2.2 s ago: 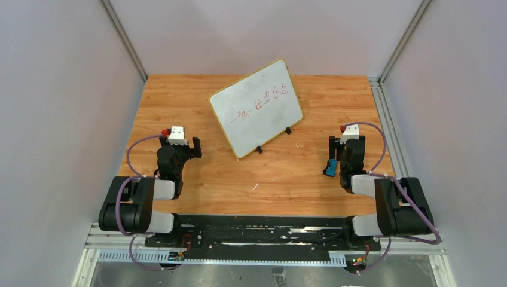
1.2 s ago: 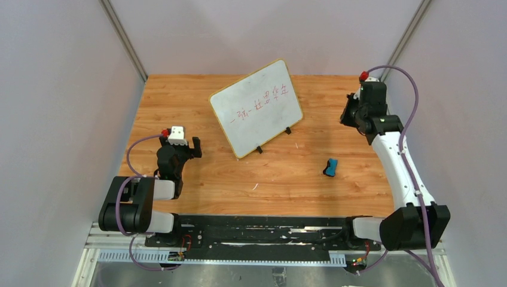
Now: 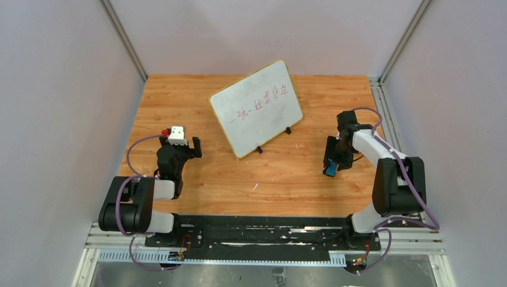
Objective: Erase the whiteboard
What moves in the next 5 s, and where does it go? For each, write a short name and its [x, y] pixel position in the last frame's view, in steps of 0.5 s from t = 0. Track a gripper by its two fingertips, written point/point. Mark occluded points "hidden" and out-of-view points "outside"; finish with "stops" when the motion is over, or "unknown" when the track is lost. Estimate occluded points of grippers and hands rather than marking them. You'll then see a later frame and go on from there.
blue eraser: [330, 167] [330, 167] [331, 167] [331, 167] [332, 163] [335, 155] [336, 150] stops
left gripper: [163, 137]/[196, 137] [163, 137]/[196, 137] [163, 137]/[196, 137] [163, 137]/[196, 137] [164, 137]/[195, 137] [176, 129]/[196, 131] [193, 122]/[202, 126] [205, 119]/[211, 123] [214, 113]/[219, 116] [216, 111]/[221, 115] [217, 110]/[222, 113]
right gripper: [324, 166]/[340, 170] [325, 165]/[337, 167] [326, 166]/[336, 167] [328, 166]/[335, 167] [329, 161]/[336, 163] [332, 153]/[339, 155] [333, 148]/[340, 150] stops

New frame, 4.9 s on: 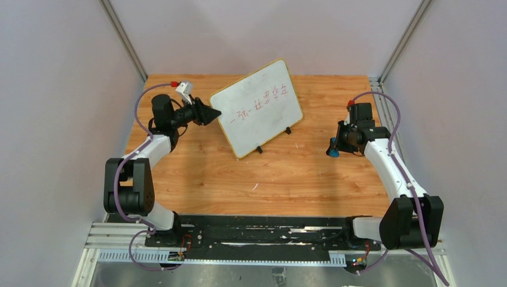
blue eraser: [334, 147] [334, 147] [333, 143] [330, 131] [314, 97] [293, 88] [290, 88] [280, 95] [282, 91] [293, 84] [279, 91]
right gripper: [330, 146]/[337, 148] [330, 146]/[337, 148] [330, 141]/[337, 144] [328, 130]/[334, 132] [312, 95]/[318, 97] [292, 86]/[296, 88] [289, 86]/[294, 89] [279, 94]/[284, 95] [281, 91]/[286, 92] [291, 83]/[296, 85] [278, 90]/[282, 92]

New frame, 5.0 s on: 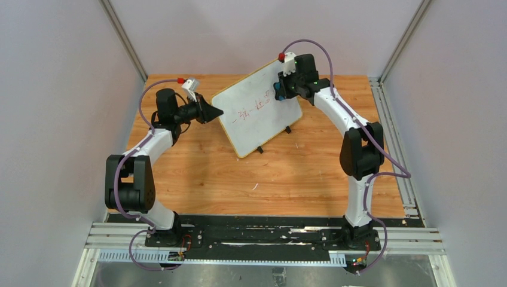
blue eraser: [279, 91] [267, 95] [282, 93] [279, 95] [264, 98] [274, 91] [284, 88] [278, 93] [262, 99] [259, 101] [265, 101]
right gripper: [277, 90]/[282, 92] [266, 95]/[271, 96] [281, 92]/[285, 94] [278, 94]/[283, 96] [262, 97]/[267, 99] [273, 91]/[278, 92] [282, 87]/[287, 89] [277, 92]/[282, 94] [260, 98]/[265, 100] [257, 100]/[262, 102] [263, 100]/[268, 101]

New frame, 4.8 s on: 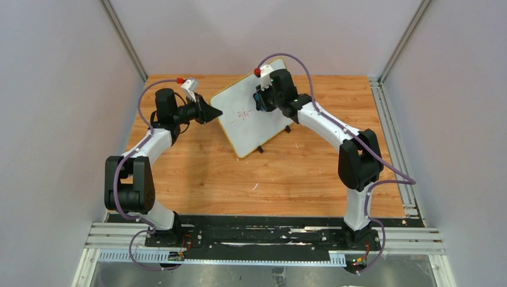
blue eraser: [259, 101] [274, 100] [254, 109] [243, 116] [246, 114] [256, 108] [235, 116] [237, 117] [259, 107] [244, 118] [288, 102]
right gripper: [257, 101]/[262, 102] [273, 99]/[278, 100] [253, 109]/[258, 110] [242, 115]/[246, 117] [244, 113]/[249, 115] [254, 107]/[259, 109] [234, 115]/[238, 117] [236, 116]/[240, 118] [257, 107]/[262, 108] [242, 118]/[247, 119] [286, 101]/[291, 103]

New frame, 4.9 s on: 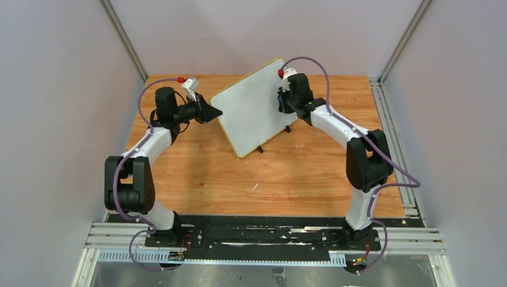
blue eraser: [283, 103] [304, 100] [335, 146] [332, 156] [329, 163] stops
left gripper: [221, 112]/[223, 113] [221, 112]/[223, 113] [221, 112]/[223, 113] [221, 111]/[223, 113] [222, 111]/[223, 113] [220, 111]/[223, 114] [219, 112]/[223, 116] [218, 115]/[224, 119] [206, 116]/[214, 120] [182, 118]/[199, 119] [161, 119]/[186, 119]
right gripper: [281, 102]/[286, 104] [301, 99]/[307, 100] [332, 144]/[339, 146] [328, 155]/[335, 156] [323, 161]/[336, 163] [321, 161]/[338, 163] [321, 161]/[338, 163] [321, 161]/[338, 163] [323, 154]/[341, 157] [323, 138]/[343, 141] [324, 124]/[345, 126]

